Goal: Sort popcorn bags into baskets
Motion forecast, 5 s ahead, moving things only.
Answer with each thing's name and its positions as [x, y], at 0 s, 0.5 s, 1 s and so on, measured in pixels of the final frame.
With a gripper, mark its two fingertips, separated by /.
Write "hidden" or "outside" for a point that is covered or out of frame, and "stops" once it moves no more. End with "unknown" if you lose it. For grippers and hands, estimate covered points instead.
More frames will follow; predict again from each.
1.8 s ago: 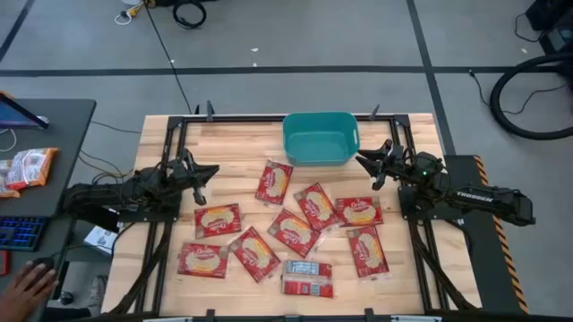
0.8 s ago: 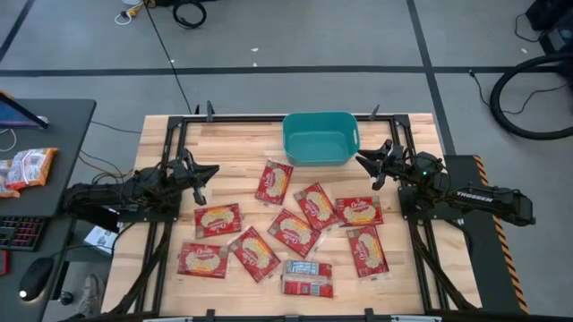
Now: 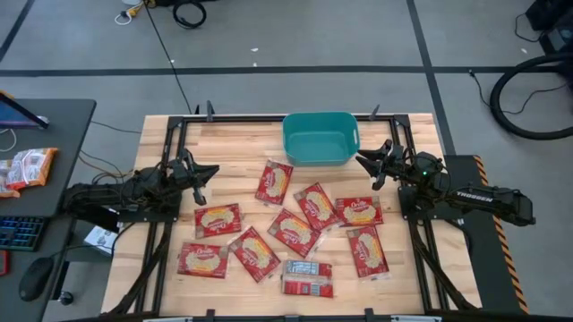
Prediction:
robot's left gripper: [220, 166]/[221, 168] [220, 166]/[221, 168] [220, 167]/[221, 168] [222, 174]/[222, 175] [220, 186]/[220, 188] [230, 189]/[229, 189] [242, 181]/[242, 183] [252, 197]/[252, 204] [264, 210]/[263, 219] [273, 219]/[273, 228] [287, 212]/[285, 221]
robot's right gripper: [355, 157]/[357, 151] [355, 157]/[357, 151] [355, 157]/[357, 151] [358, 154]/[358, 150] [362, 147]/[362, 143] [352, 156]/[352, 150] [327, 161]/[328, 154] [317, 177]/[317, 169] [307, 178]/[309, 170] [313, 187]/[315, 179] [317, 194]/[320, 186]

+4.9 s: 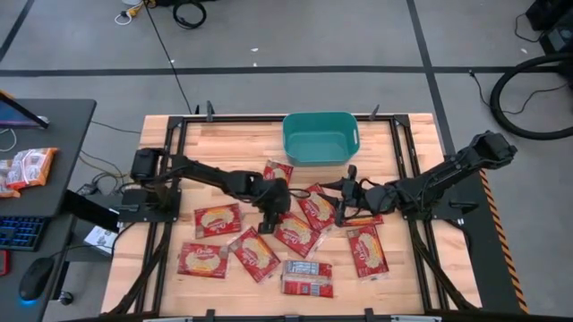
red popcorn bag: [295, 233] [295, 233] [295, 233] [292, 233] [289, 233] [286, 233] [288, 230] [295, 216] [308, 182] [323, 143] [321, 139]
robot's left gripper: [285, 214]/[283, 222] [291, 209]/[288, 219] [291, 209]/[288, 219] [289, 212]/[286, 222] [282, 216]/[278, 225] [276, 224]/[273, 232] [277, 223]/[277, 225] [285, 210]/[285, 211] [302, 173]/[302, 174] [312, 137]/[312, 138] [306, 133]/[306, 134]
robot's right gripper: [317, 194]/[319, 186] [321, 214]/[322, 205] [312, 241]/[313, 232] [307, 257]/[307, 249] [308, 253]/[308, 246] [305, 242]/[306, 235] [306, 238]/[307, 230] [319, 210]/[321, 203] [336, 194]/[340, 187] [337, 193]/[342, 186] [338, 198]/[342, 190]

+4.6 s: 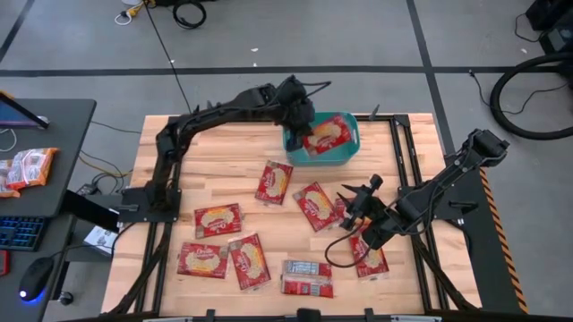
red popcorn bag: [326, 135] [319, 140] [315, 147] stops
robot's left gripper: [312, 133]/[312, 134] [306, 136]/[306, 137] [305, 140]/[305, 141] [307, 131]/[305, 141] [297, 165]/[293, 173] [286, 189]/[283, 197] [268, 206]/[265, 215] [244, 217]/[244, 228] [232, 239]/[236, 249] [229, 265]/[234, 274] [203, 271]/[207, 281]
robot's right gripper: [337, 192]/[342, 185] [338, 198]/[343, 191] [338, 199]/[342, 191] [338, 199]/[342, 191] [337, 202]/[341, 194] [339, 202]/[342, 195] [342, 204]/[345, 196] [331, 199]/[335, 192] [322, 205]/[324, 196] [320, 194]/[321, 186] [311, 193]/[312, 185]

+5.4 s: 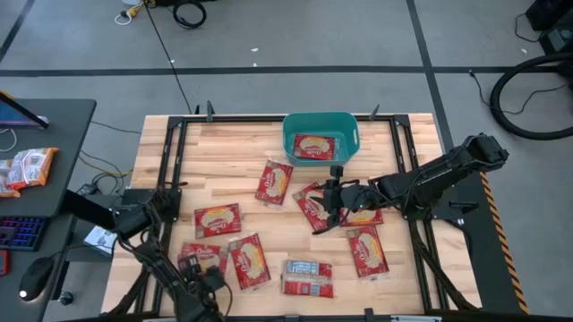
red popcorn bag: [203, 260] [204, 260] [209, 256] [218, 249] [241, 241] [258, 238] [272, 238] [280, 234] [284, 232] [287, 225] [296, 207]
robot's left gripper: [191, 272]/[195, 285] [185, 261]/[187, 277] [189, 266]/[190, 269] [197, 259]/[197, 259] [224, 244]/[224, 244] [247, 242]/[247, 242] [255, 242]/[255, 243] [267, 234]/[272, 246] [271, 230]/[275, 238] [271, 233]/[271, 235] [282, 208]/[283, 210]
robot's right gripper: [310, 197]/[311, 188] [310, 199]/[311, 191] [311, 201]/[311, 193] [313, 202]/[313, 194] [294, 233]/[292, 224] [282, 242]/[279, 229] [279, 237]/[278, 232] [279, 233]/[278, 231] [278, 232]/[277, 230] [283, 228]/[282, 220] [315, 213]/[316, 199]

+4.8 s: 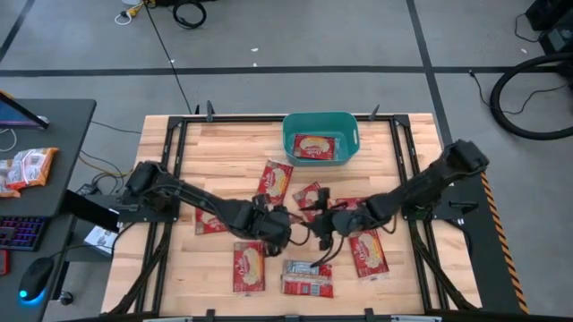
red popcorn bag: [289, 218] [306, 190] [329, 155] [329, 131] [318, 129] [315, 139] stops
robot's left gripper: [278, 222]/[278, 224] [295, 187]/[296, 188] [323, 151]/[324, 153] [324, 131]/[324, 132] [312, 127]/[314, 130] [325, 140]/[329, 152] [288, 182]/[288, 193] [267, 203]/[265, 214] [238, 211]/[239, 222] [199, 225]/[203, 238] [192, 231]/[196, 243]
robot's right gripper: [300, 221]/[300, 208] [329, 209]/[332, 196] [335, 219]/[337, 205] [336, 221]/[338, 207] [336, 221]/[338, 207] [337, 221]/[339, 208] [335, 219]/[337, 205] [331, 213]/[333, 199] stops

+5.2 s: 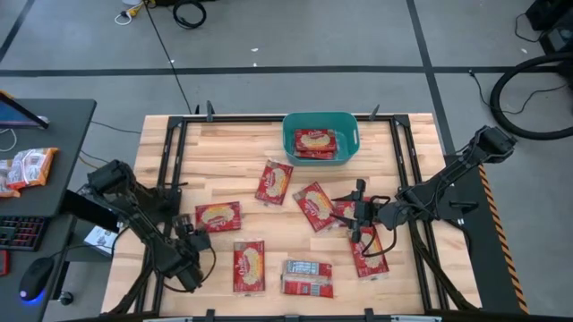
red popcorn bag: [218, 217] [218, 217] [218, 216] [224, 223] [235, 231] [249, 239] [254, 240] [259, 234] [270, 223] [288, 201] [303, 184]
robot's left gripper: [192, 230]/[195, 243] [191, 223]/[194, 234] [194, 227]/[196, 233] [201, 236]/[201, 236] [222, 248]/[222, 248] [240, 251]/[240, 251] [244, 251]/[244, 252] [244, 243]/[248, 252] [243, 223]/[247, 232] [256, 218]/[258, 227] [256, 204]/[256, 213]
robot's right gripper: [329, 215]/[331, 201] [329, 215]/[330, 201] [329, 215]/[330, 201] [317, 231]/[316, 217] [288, 245]/[284, 232] [268, 249]/[261, 238] [261, 243]/[259, 240] [263, 237]/[262, 235] [273, 225]/[272, 224] [293, 207]/[293, 206] [306, 172]/[306, 171]

